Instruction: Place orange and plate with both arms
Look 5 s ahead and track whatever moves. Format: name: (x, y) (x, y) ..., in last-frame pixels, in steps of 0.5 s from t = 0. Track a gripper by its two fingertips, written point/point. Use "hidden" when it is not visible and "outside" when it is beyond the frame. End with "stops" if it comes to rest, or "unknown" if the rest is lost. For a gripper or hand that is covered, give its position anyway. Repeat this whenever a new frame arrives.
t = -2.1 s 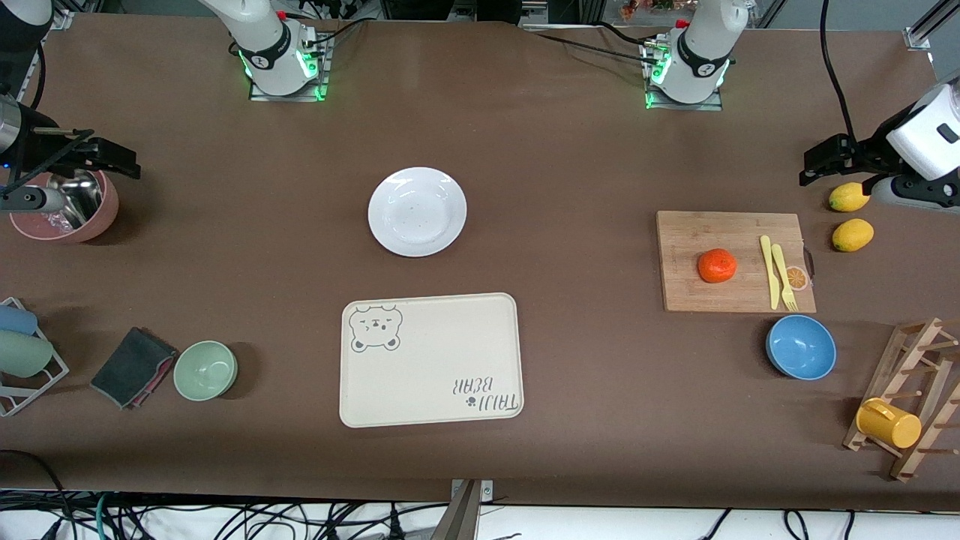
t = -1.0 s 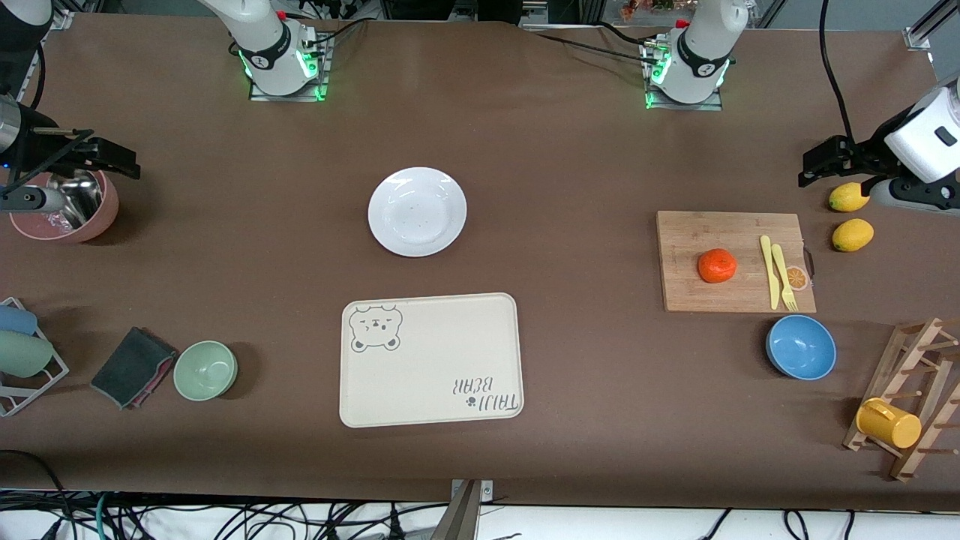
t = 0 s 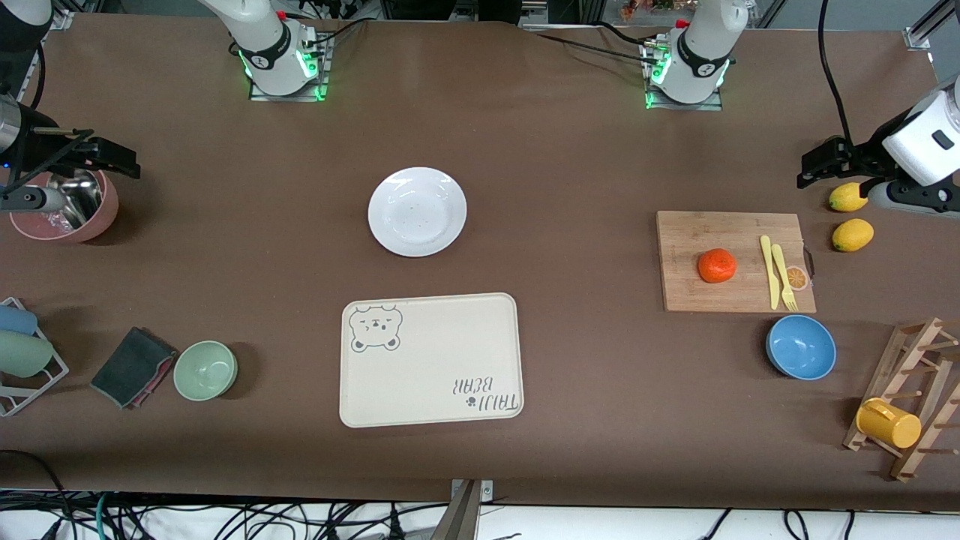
robot's left gripper: (800, 183)/(858, 192) (800, 183)/(857, 192) (800, 183)/(857, 192) (800, 183)/(857, 192) (800, 183)/(857, 192) (800, 184)/(857, 193) (797, 185)/(854, 194) (773, 203)/(825, 211) (731, 253)/(775, 259) (710, 259)/(751, 264) (701, 252)/(740, 257)

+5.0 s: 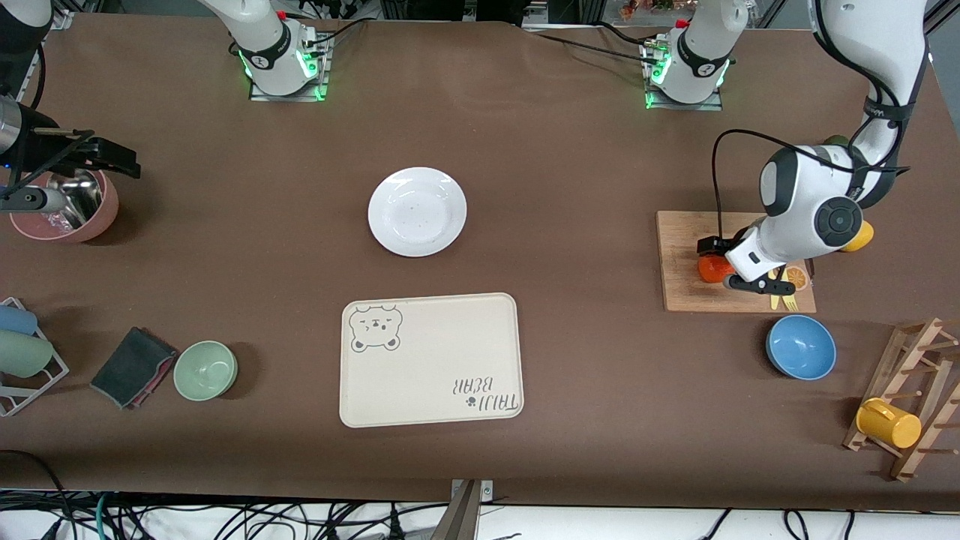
orange: (717, 266) (715, 267) (713, 269) hidden hidden (423, 224) stops
robot's left gripper: (701, 252)/(740, 257) (696, 256)/(732, 261) (697, 259)/(725, 263) (651, 262)/(681, 262) (516, 232)/(546, 224) (418, 212)/(446, 203) (399, 218)/(435, 208) (438, 230)/(477, 215) (535, 271)/(580, 256) (659, 296)/(706, 294) (775, 279)/(825, 286)
robot's right gripper: (76, 171)/(135, 172) (76, 171)/(135, 172) (76, 171)/(135, 172) (78, 172)/(137, 172) (78, 172)/(138, 172) (78, 172)/(138, 172) (78, 172)/(138, 172) (76, 172)/(135, 173) (68, 176)/(127, 178) (80, 194)/(136, 197) (115, 209)/(167, 210)

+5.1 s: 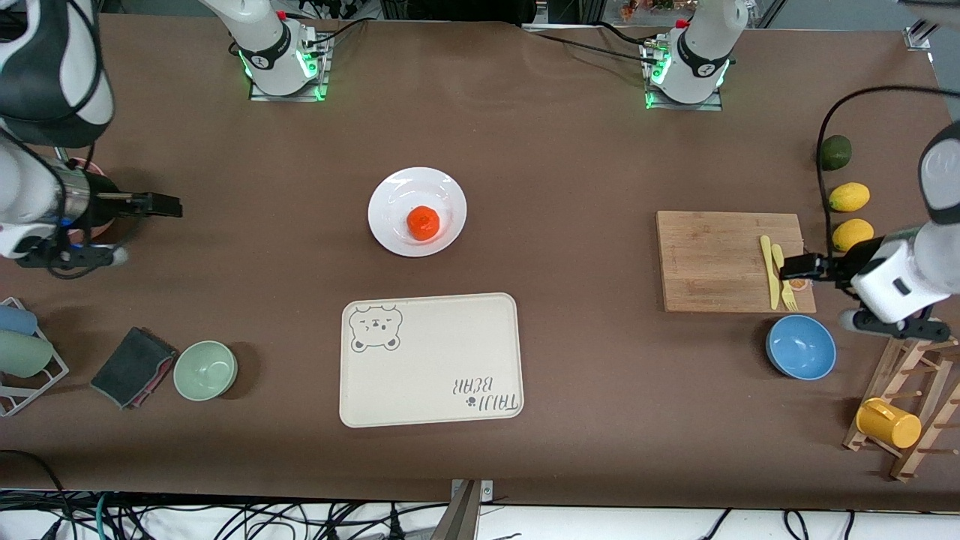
robot's left gripper: (783, 273)/(834, 281) (805, 207)/(863, 223) (806, 199)/(864, 215) (806, 200)/(864, 216) stops
robot's right gripper: (125, 212)/(177, 211) (212, 234)/(254, 230) (292, 242)/(326, 238) (332, 232)/(358, 223) (337, 220)/(357, 208) (348, 213)/(365, 201) (366, 215)/(379, 205) (373, 215)/(383, 208) (377, 213)/(382, 209) stops

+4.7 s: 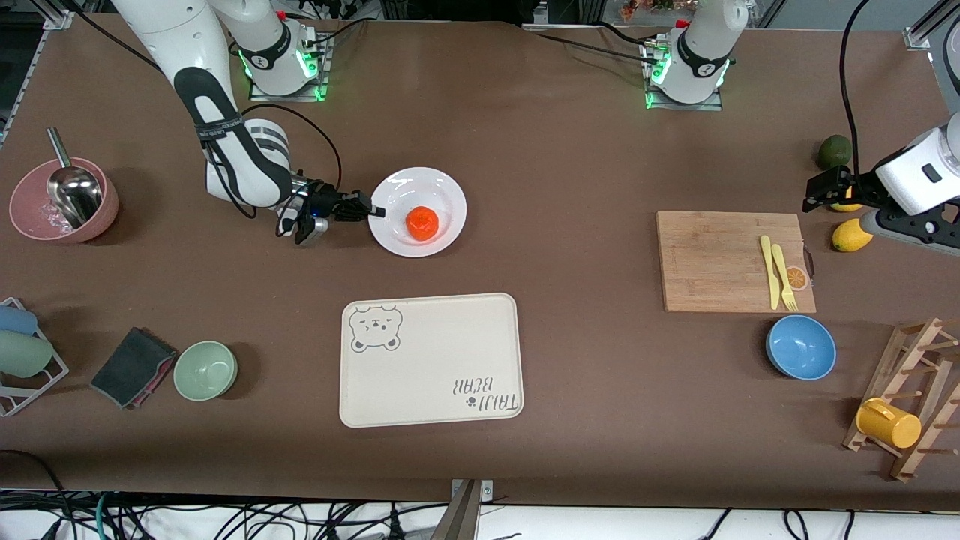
orange: (423, 224) (423, 229) (421, 255) (417, 297) (421, 341) (425, 357) stops
white plate: (417, 212) (418, 217) (417, 242) (415, 283) (419, 326) (422, 342) stops
robot's right gripper: (382, 213)/(383, 213) (382, 216)/(383, 215) (384, 230)/(384, 229) (380, 269)/(381, 269) (381, 321)/(381, 321) (386, 335)/(386, 335) (386, 335)/(387, 335) (366, 339)/(374, 336) (303, 335)/(323, 326) (191, 313)/(230, 301) (131, 253)/(183, 247)

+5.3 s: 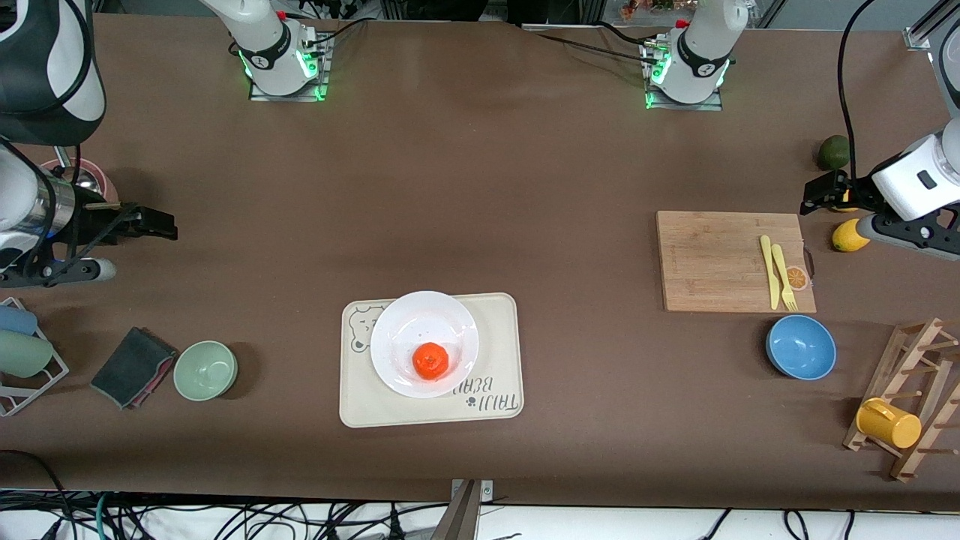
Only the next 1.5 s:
robot's right gripper: (118, 238)/(172, 234) (117, 237)/(171, 233) (90, 226)/(148, 223) (85, 226)/(144, 223)

